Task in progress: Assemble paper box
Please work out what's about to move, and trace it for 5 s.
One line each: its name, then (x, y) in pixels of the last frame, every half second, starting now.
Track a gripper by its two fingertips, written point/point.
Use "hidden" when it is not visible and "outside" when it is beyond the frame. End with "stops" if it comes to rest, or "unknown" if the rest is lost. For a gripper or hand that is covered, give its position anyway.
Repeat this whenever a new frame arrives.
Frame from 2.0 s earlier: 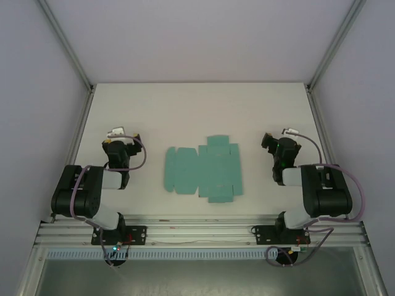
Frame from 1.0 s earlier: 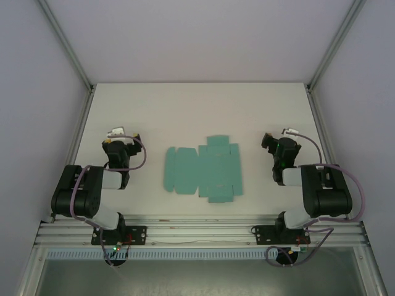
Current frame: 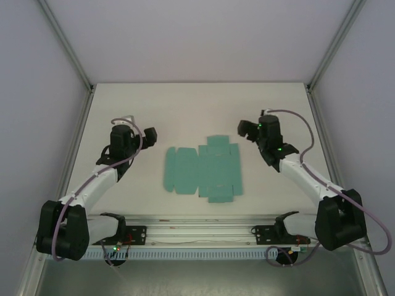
green paper box: (204, 169) (205, 167) (205, 164) (204, 157) (204, 138) (202, 123) (205, 125) (203, 134) (198, 151) (197, 159) (198, 160)
robot's left gripper: (133, 133)/(153, 129) (152, 154)/(170, 151) (167, 161)/(181, 158) (180, 156)/(182, 156) (182, 141)/(183, 141) (175, 124)/(175, 124) (175, 126)/(175, 126) (155, 139)/(170, 134) (169, 145)/(184, 141) (188, 128)/(199, 124) (188, 125)/(198, 120)
robot's right gripper: (239, 125)/(258, 126) (223, 161)/(233, 161) (225, 157)/(232, 158) (224, 154)/(231, 155) (229, 146)/(242, 147) (235, 138)/(242, 135) (237, 136)/(237, 136) (234, 142)/(234, 142) (224, 148)/(225, 148) (221, 148)/(221, 147) (221, 147)/(221, 147)

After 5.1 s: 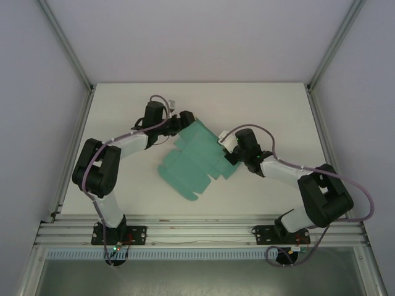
robot's left gripper: (187, 125)/(197, 119) (188, 123)/(200, 116) (196, 122)/(201, 120) (203, 135)/(208, 134) (204, 134)/(211, 132) (163, 136)/(180, 133) (151, 144)/(169, 141) (169, 145)/(183, 144) (183, 146)/(188, 145) (186, 147)/(186, 147) (178, 148)/(189, 148)

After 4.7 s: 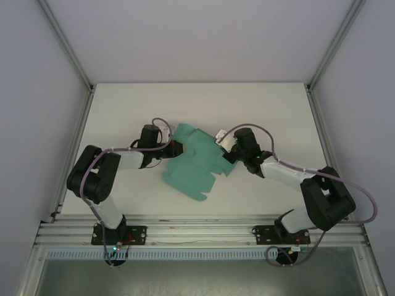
green paper box: (197, 161) (199, 157) (201, 154) stops
robot's left gripper: (186, 148)/(187, 148) (170, 143)/(186, 143) (139, 126)/(158, 119) (154, 125)/(169, 121) (177, 133)/(185, 134) (183, 138)/(191, 141) (188, 134)/(193, 137) (192, 131)/(193, 131) (190, 131)/(191, 132) (180, 131)/(190, 134) (189, 134)/(189, 134)
robot's right gripper: (218, 145)/(218, 145) (217, 137)/(217, 137) (211, 133)/(211, 133) (210, 132)/(210, 132) (212, 132)/(212, 132) (213, 134)/(213, 133) (212, 133)/(212, 133) (214, 132)/(214, 132) (213, 133)/(213, 133) (212, 135)/(212, 135) (211, 137)/(211, 133)

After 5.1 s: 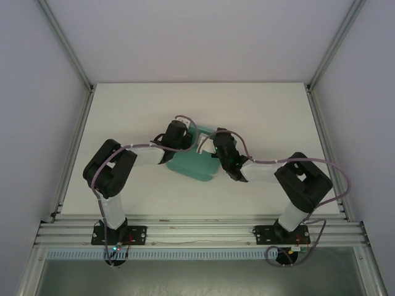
green paper box: (200, 152) (199, 151) (198, 148) (197, 145) stops
robot's right gripper: (211, 139)/(212, 131) (226, 122)/(247, 109) (223, 125)/(243, 116) (220, 131)/(225, 127) (218, 132)/(224, 126) (223, 119)/(238, 112) (212, 127)/(228, 119) (210, 123)/(230, 116) (221, 132)/(242, 126) (226, 151)/(246, 143) (223, 139)/(243, 132)

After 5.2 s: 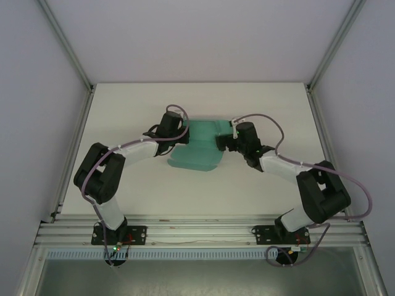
green paper box: (199, 144) (198, 142) (195, 145) (194, 145) (193, 145) (192, 144) (199, 140) (207, 138) (208, 138) (204, 139) (201, 145)
robot's left gripper: (188, 131)/(189, 131) (186, 131)/(187, 131) (183, 132)/(184, 132) (181, 132)/(182, 132) (181, 132)/(182, 132) (179, 132)/(180, 132) (182, 131)/(182, 131) (188, 129)/(189, 129) (192, 128)/(193, 128) (187, 131)/(188, 131) (195, 124)/(195, 124)
robot's right gripper: (216, 140)/(235, 130) (212, 136)/(231, 126) (230, 124)/(248, 117) (229, 131)/(236, 129) (213, 137)/(217, 133) (202, 138)/(207, 133) (206, 129)/(209, 128) (216, 125)/(217, 124) (219, 123)/(220, 123) (202, 127)/(219, 120) (225, 121)/(247, 119)

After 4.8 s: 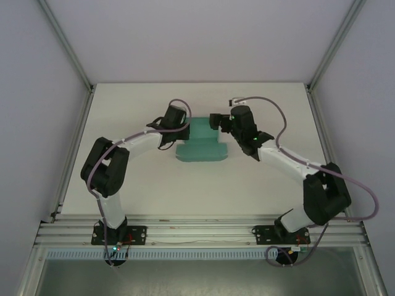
green paper box: (202, 140) (200, 151) (199, 163) (201, 160) (201, 161) (199, 161) (196, 154) (194, 148) (197, 144) (203, 140) (207, 137)
robot's left gripper: (187, 130)/(187, 130) (200, 146)/(200, 147) (199, 147)/(199, 148) (199, 143)/(199, 145) (200, 134)/(204, 150) (203, 117)/(212, 137) (156, 111)/(178, 113) (142, 141)/(163, 138) (137, 139)/(158, 134) (149, 136)/(170, 134) (174, 116)/(192, 125)
robot's right gripper: (210, 118)/(231, 112) (237, 138)/(260, 137) (243, 140)/(265, 140) (245, 142)/(267, 143) (245, 140)/(268, 140) (243, 143)/(265, 140) (208, 149)/(217, 136) (198, 150)/(201, 145) (213, 149)/(217, 148) (215, 148)/(224, 146) (219, 124)/(237, 114)

